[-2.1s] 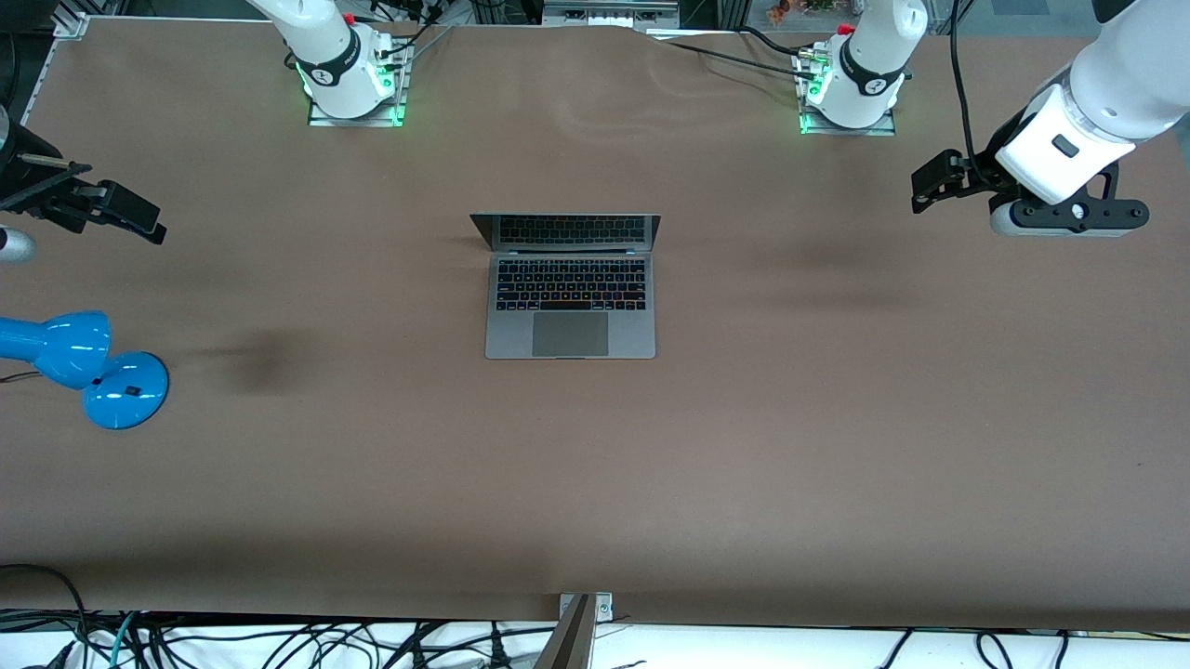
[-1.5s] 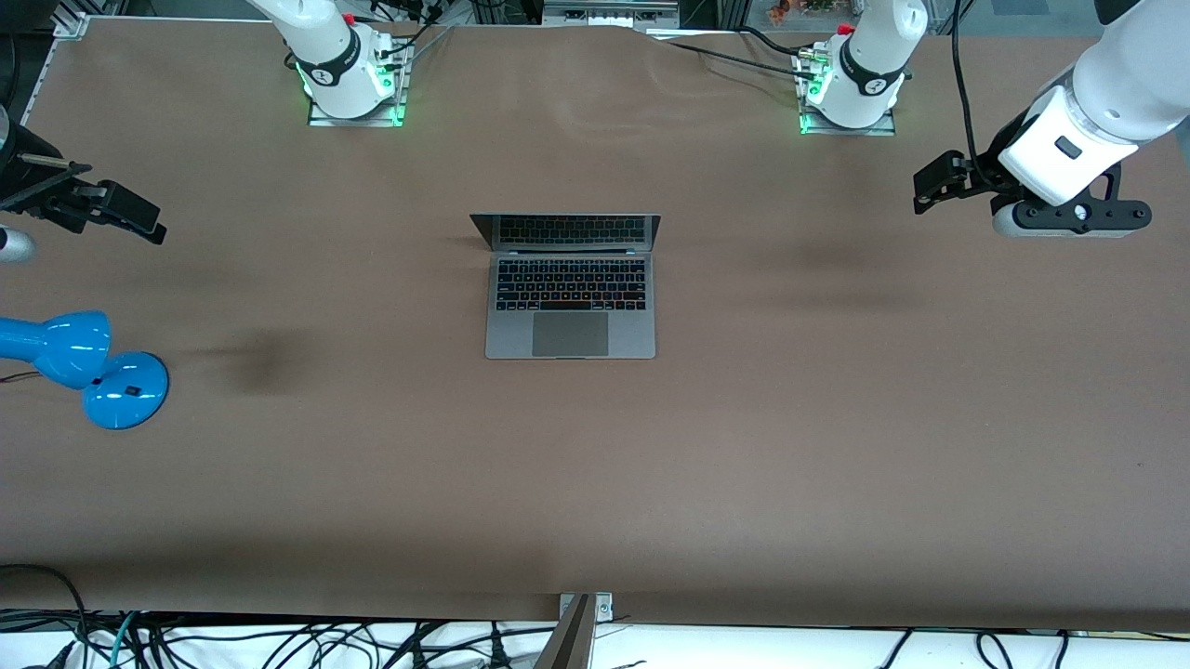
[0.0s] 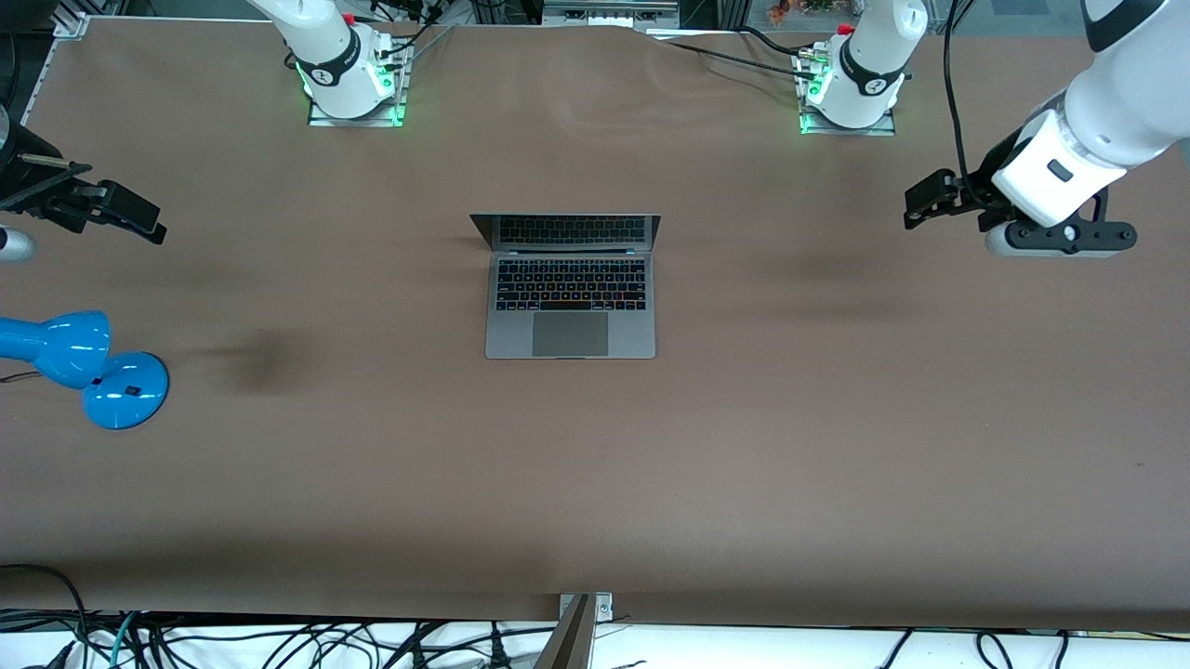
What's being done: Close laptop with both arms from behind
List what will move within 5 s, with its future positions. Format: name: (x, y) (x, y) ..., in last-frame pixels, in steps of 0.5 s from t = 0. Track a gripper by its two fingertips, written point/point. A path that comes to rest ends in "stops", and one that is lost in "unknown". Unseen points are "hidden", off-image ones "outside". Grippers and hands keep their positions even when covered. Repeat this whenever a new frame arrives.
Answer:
robot's left gripper: (910, 221)/(979, 222) (841, 204)/(910, 206) (729, 203)/(794, 202) (648, 206)/(705, 197) (632, 181)/(652, 179) (644, 184)/(645, 184) (642, 196)/(643, 196) (634, 214)/(634, 214) (627, 228)/(628, 228) (624, 243)/(624, 243) (623, 258)/(623, 258)
robot's right gripper: (85, 226)/(158, 237) (122, 210)/(195, 217) (242, 178)/(310, 172) (390, 158)/(446, 156) (478, 169)/(485, 169) (490, 179)/(491, 179) (493, 194)/(493, 194) (488, 218)/(488, 218) (486, 241)/(487, 241) (489, 265)/(490, 265) (487, 287)/(487, 287)

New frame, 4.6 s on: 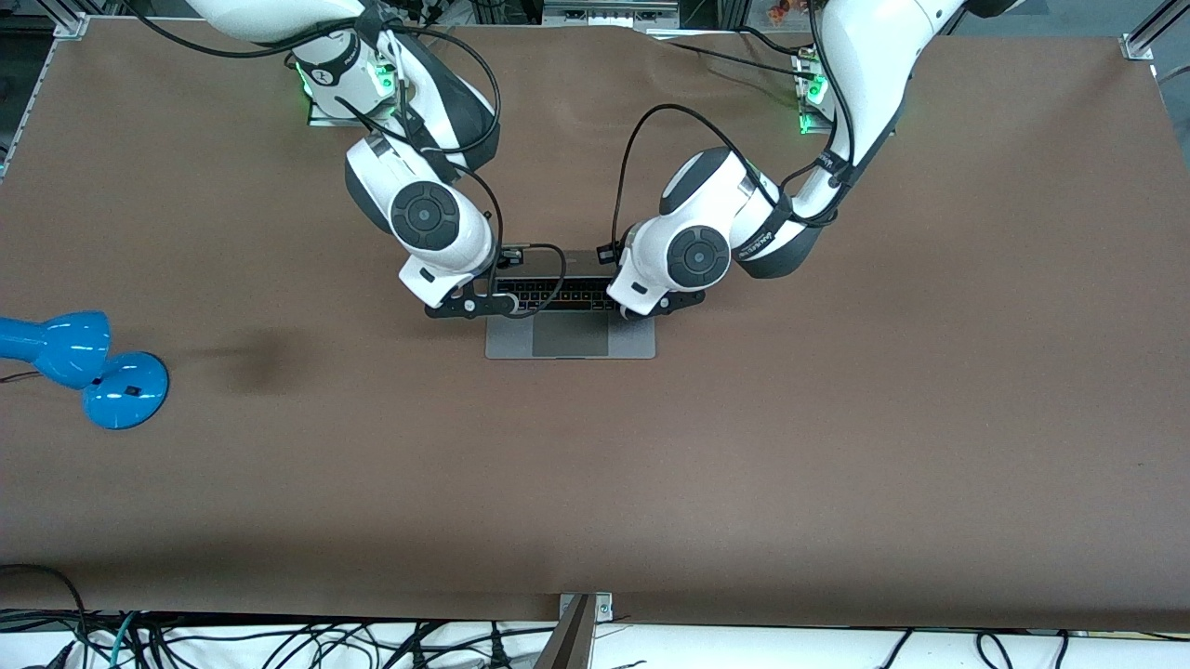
robot's left gripper: (623, 244)/(624, 244) (624, 260)/(625, 260) (622, 279)/(622, 278) (624, 293)/(624, 293) (625, 303)/(626, 302) (620, 308)/(629, 305) (645, 309)/(688, 296) (693, 257)/(752, 247) (780, 212)/(843, 205) (902, 187)/(969, 183) (949, 205)/(1021, 200)
robot's right gripper: (490, 267)/(490, 267) (488, 289)/(488, 289) (487, 309)/(488, 309) (491, 333)/(491, 333) (498, 343)/(498, 343) (492, 358)/(506, 357) (420, 356)/(472, 355) (307, 343)/(365, 337) (205, 330)/(267, 327) (117, 297)/(192, 298) (66, 230)/(141, 238)

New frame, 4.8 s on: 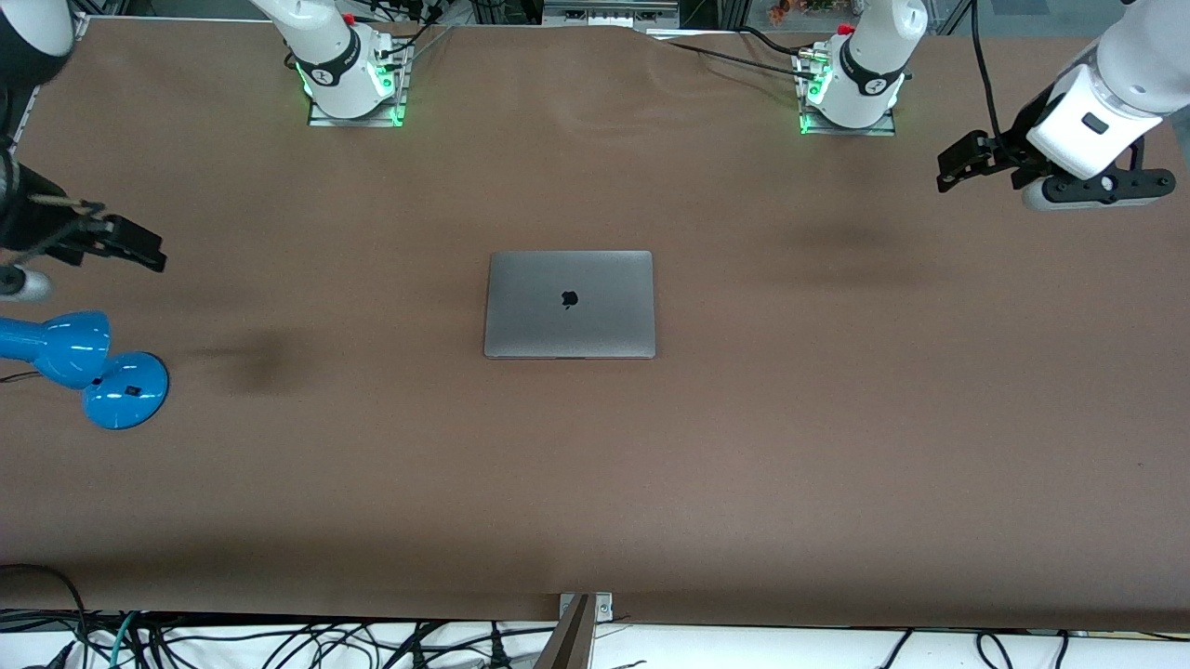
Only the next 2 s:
robot's left gripper: (942, 184)/(1012, 180) (953, 225)/(1028, 221) (946, 222)/(1023, 219) (945, 218)/(1021, 214) (966, 207)/(1043, 201)
robot's right gripper: (84, 259)/(159, 265) (80, 216)/(156, 223) (93, 219)/(167, 224) stops

